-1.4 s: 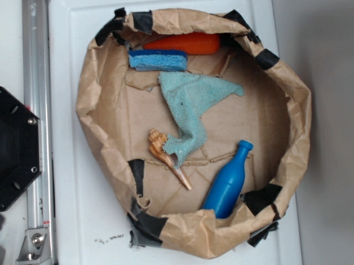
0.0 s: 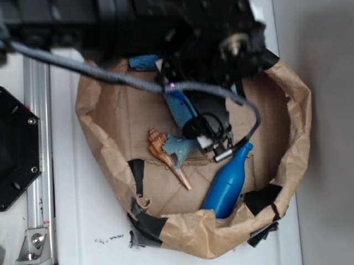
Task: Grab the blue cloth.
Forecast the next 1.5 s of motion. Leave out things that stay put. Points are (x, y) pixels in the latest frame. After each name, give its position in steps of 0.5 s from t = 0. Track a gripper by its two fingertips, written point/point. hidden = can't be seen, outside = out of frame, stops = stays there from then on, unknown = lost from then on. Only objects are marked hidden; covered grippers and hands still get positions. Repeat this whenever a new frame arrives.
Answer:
light blue cloth: (192, 108) (192, 108) (191, 103) (189, 94)
robot's right gripper: (182, 94)/(208, 143) (173, 122)/(206, 158) (177, 114)/(196, 139) (187, 93)/(193, 108)

